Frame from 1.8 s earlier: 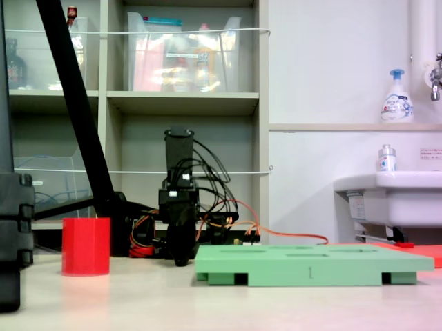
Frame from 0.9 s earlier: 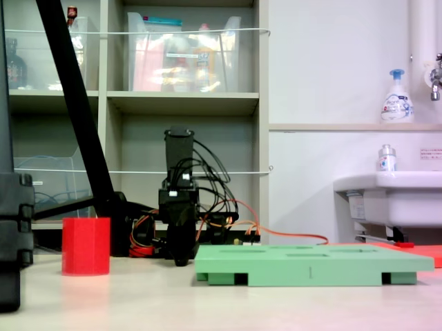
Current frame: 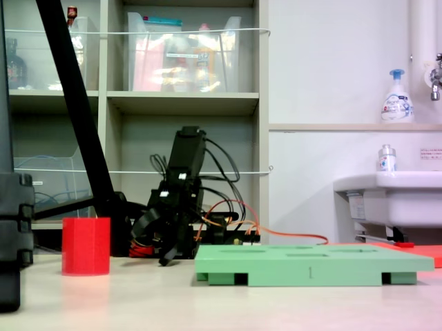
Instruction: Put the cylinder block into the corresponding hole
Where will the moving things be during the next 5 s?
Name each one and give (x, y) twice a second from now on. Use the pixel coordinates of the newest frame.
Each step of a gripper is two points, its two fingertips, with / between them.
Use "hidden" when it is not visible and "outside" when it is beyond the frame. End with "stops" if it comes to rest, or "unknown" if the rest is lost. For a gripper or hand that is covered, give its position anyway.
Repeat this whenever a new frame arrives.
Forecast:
red octagonal cylinder block: (86, 246) (86, 246) (86, 246) (86, 246) (86, 246) (87, 246) (129, 207) (186, 177) (259, 197) (285, 212) (291, 219)
black robot gripper: (140, 242)/(163, 263) (105, 203)/(150, 230) (70, 176)/(136, 210) (47, 201)/(124, 242) (32, 220)/(122, 259) (54, 228)/(115, 247) (100, 192)/(158, 205) (160, 166)/(213, 171) (230, 187)/(283, 190) (257, 202)/(309, 204) (262, 209)/(315, 211)

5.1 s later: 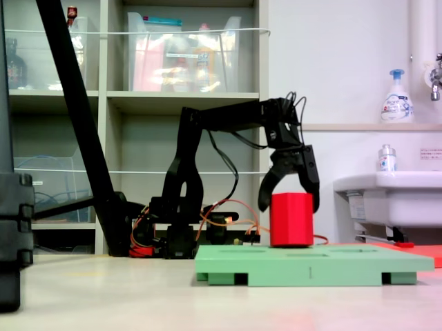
red octagonal cylinder block: (291, 220) (291, 235) (290, 241) stops
black robot gripper: (262, 210)/(316, 212) (265, 220)/(317, 221) (253, 211)/(316, 222) (237, 183)/(299, 201) (214, 134)/(221, 135) (162, 204)/(169, 206) (171, 254)/(176, 254) (173, 264)/(178, 264) stops

